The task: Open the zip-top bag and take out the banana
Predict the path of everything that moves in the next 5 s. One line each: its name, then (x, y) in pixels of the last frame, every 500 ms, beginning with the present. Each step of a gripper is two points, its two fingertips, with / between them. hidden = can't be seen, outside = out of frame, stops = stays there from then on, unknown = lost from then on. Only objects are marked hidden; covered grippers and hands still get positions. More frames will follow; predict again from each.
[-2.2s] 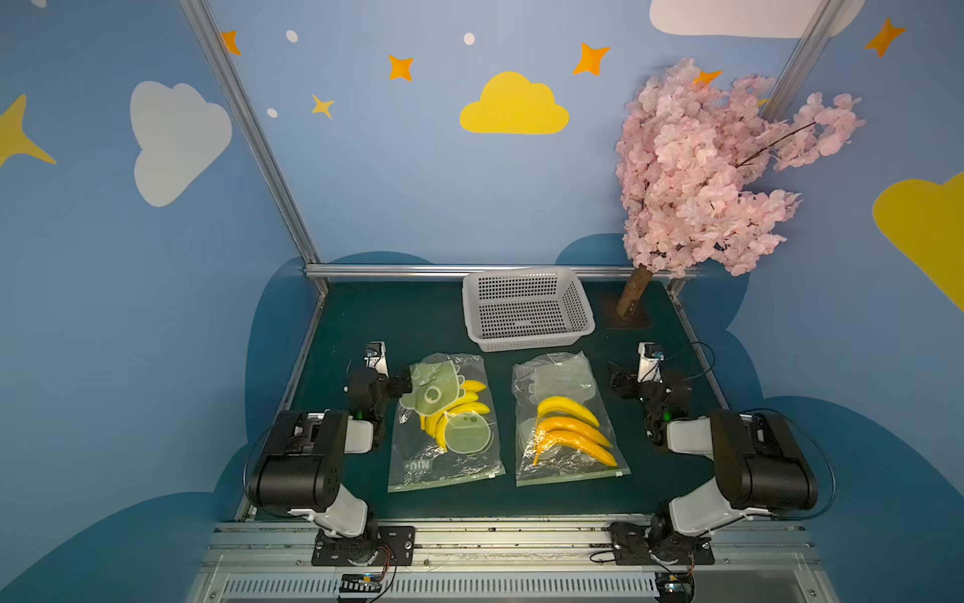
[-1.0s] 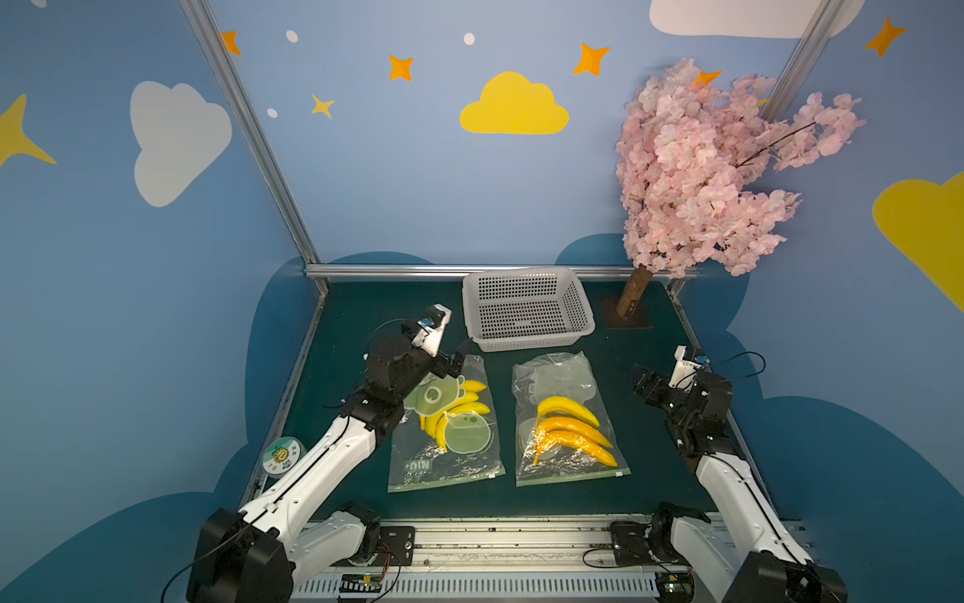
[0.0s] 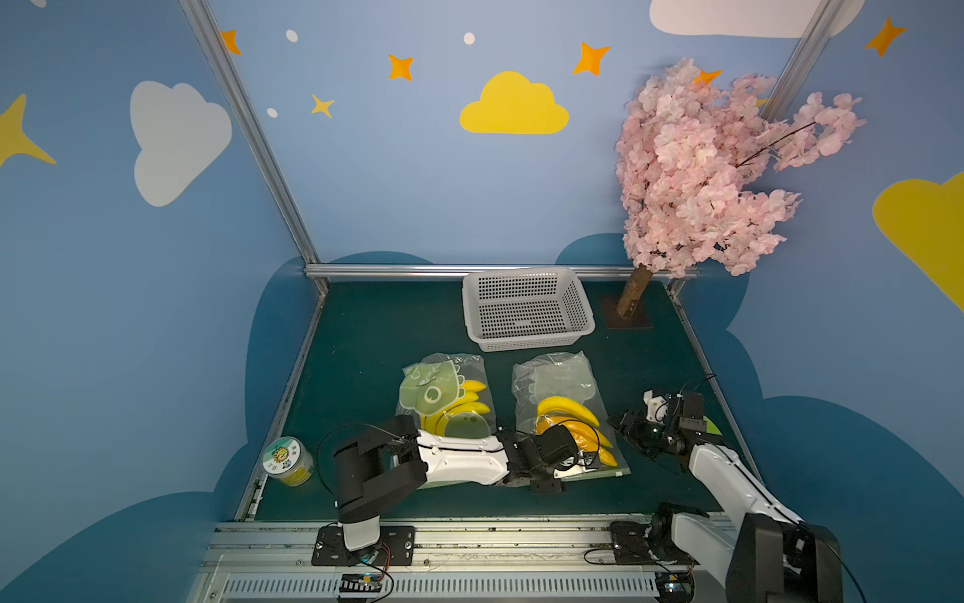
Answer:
clear zip-top bag of three bananas: (566, 421) (565, 419) (560, 415) (554, 410) stops
robot's left gripper: (560, 455)/(564, 481) (562, 459)/(566, 478) (556, 456)/(557, 459) (546, 440)/(547, 443) (541, 443)/(542, 447) (538, 439)/(544, 455) (564, 458)/(567, 482) (580, 461)/(581, 477) stops
robot's right gripper: (608, 421)/(621, 432) (604, 442)/(618, 453) (606, 442)/(621, 455) (598, 458)/(610, 468) (597, 460)/(601, 465) (596, 462)/(596, 462) stops

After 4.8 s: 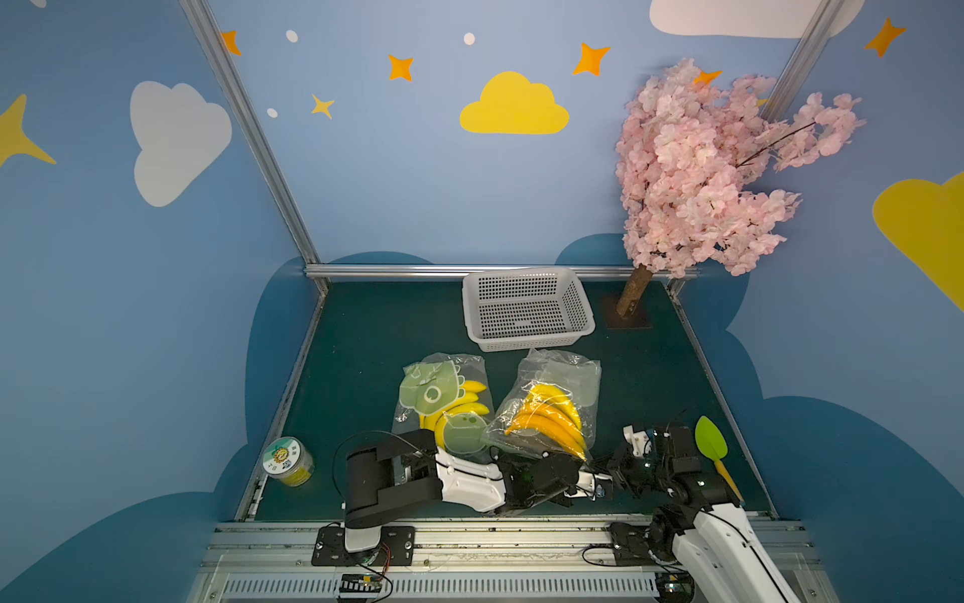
clear zip-top bag of three bananas: (547, 410) (547, 410) (547, 410) (547, 410) (547, 406) (544, 398) (544, 391) stops
robot's left gripper: (583, 460)/(584, 472) (583, 460)/(583, 469) (582, 460)/(582, 466) (575, 458)/(576, 467) (575, 453)/(575, 453) (565, 434)/(565, 434) (557, 420)/(557, 421) (555, 421)/(556, 421) (554, 420)/(555, 420) (553, 417)/(555, 421) (550, 412)/(554, 421)
robot's right gripper: (591, 464)/(591, 464) (591, 464)/(591, 464) (591, 464)/(591, 464) (591, 459)/(591, 459) (590, 451)/(595, 457) (596, 420)/(602, 422) (579, 421)/(586, 415) (568, 420)/(574, 413) (565, 421)/(567, 417) stops

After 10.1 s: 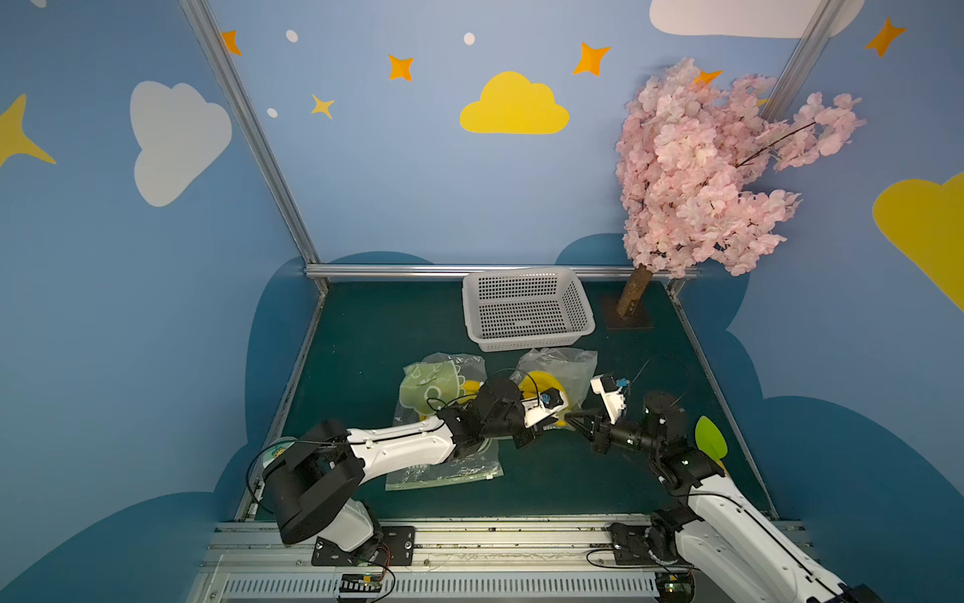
robot's left gripper: (554, 414)/(555, 416) (555, 412)/(556, 415) (554, 411)/(555, 413) (545, 414)/(546, 416) (526, 425)/(527, 428) (514, 428)/(515, 430) (510, 429)/(511, 432) (507, 424)/(513, 433) (523, 381)/(535, 397) (532, 401)/(541, 416) (534, 414)/(541, 428)
robot's right gripper: (566, 415)/(566, 415) (569, 412)/(569, 412) (573, 409)/(573, 409) (581, 402)/(581, 402) (595, 395)/(595, 395) (604, 395)/(604, 395) stops

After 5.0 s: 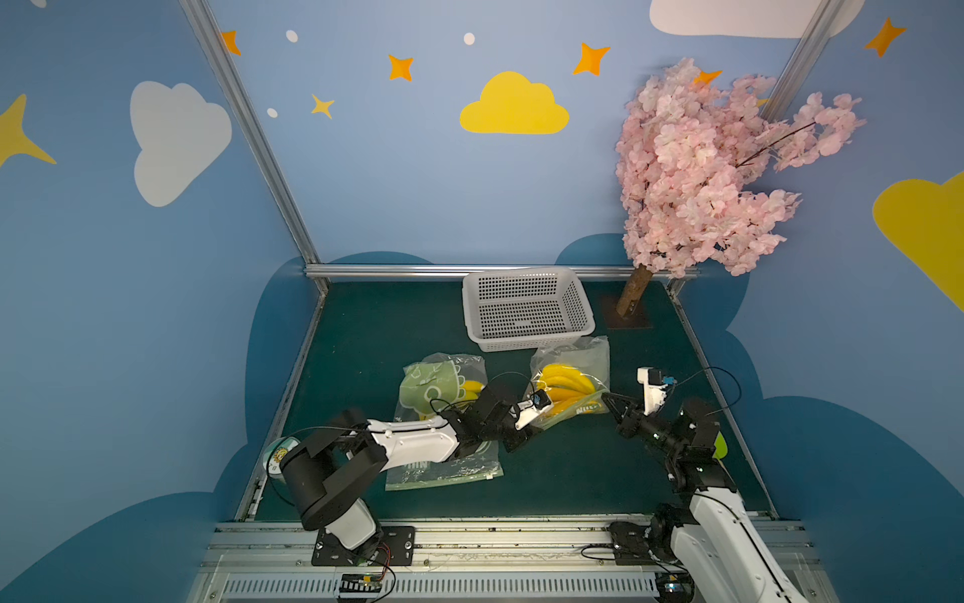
clear zip-top bag of three bananas: (566, 384) (566, 384) (567, 384) (568, 383) (574, 385) (589, 389) (592, 403) (590, 403) (590, 402) (589, 399) (582, 391)
robot's left gripper: (534, 414)/(541, 428) (531, 415)/(537, 427) (532, 416)/(537, 425) (533, 419)/(537, 426) (536, 421)/(536, 421) (544, 408)/(544, 408) (542, 404)/(542, 404) (540, 404)/(540, 404) (540, 394)/(540, 395) (536, 398)/(536, 398) (541, 408)/(541, 408)
robot's right gripper: (603, 395)/(603, 395) (603, 395)/(603, 395) (603, 395)/(603, 395) (604, 394)/(604, 394) (603, 398)/(606, 398) (603, 417)/(610, 417) (626, 425)/(639, 430) (603, 426)/(609, 423) (544, 443)/(550, 436) (535, 417)/(544, 411) (556, 418)/(565, 414)

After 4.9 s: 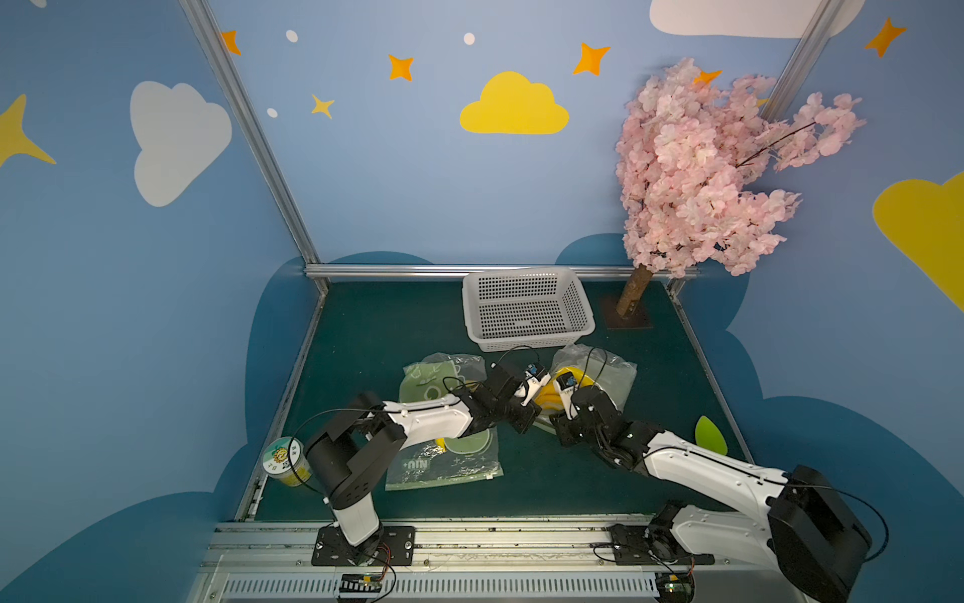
robot's left gripper: (539, 408)/(539, 408) (554, 413)/(554, 413) (549, 411)/(549, 411) (542, 412)/(543, 412) (549, 415)/(549, 415) (552, 418)/(553, 418) (552, 419)/(552, 419) (548, 418)/(549, 418) (565, 430)/(565, 430) (564, 428)/(564, 428) (544, 422)/(555, 429)
robot's right gripper: (551, 416)/(560, 412) (579, 411)/(592, 409) (556, 410)/(572, 405) (546, 413)/(567, 403) (568, 418)/(591, 414) (561, 419)/(583, 418) (548, 425)/(567, 427) (564, 420)/(583, 425) (583, 423)/(603, 428) (554, 429)/(572, 432) (548, 424)/(566, 426)

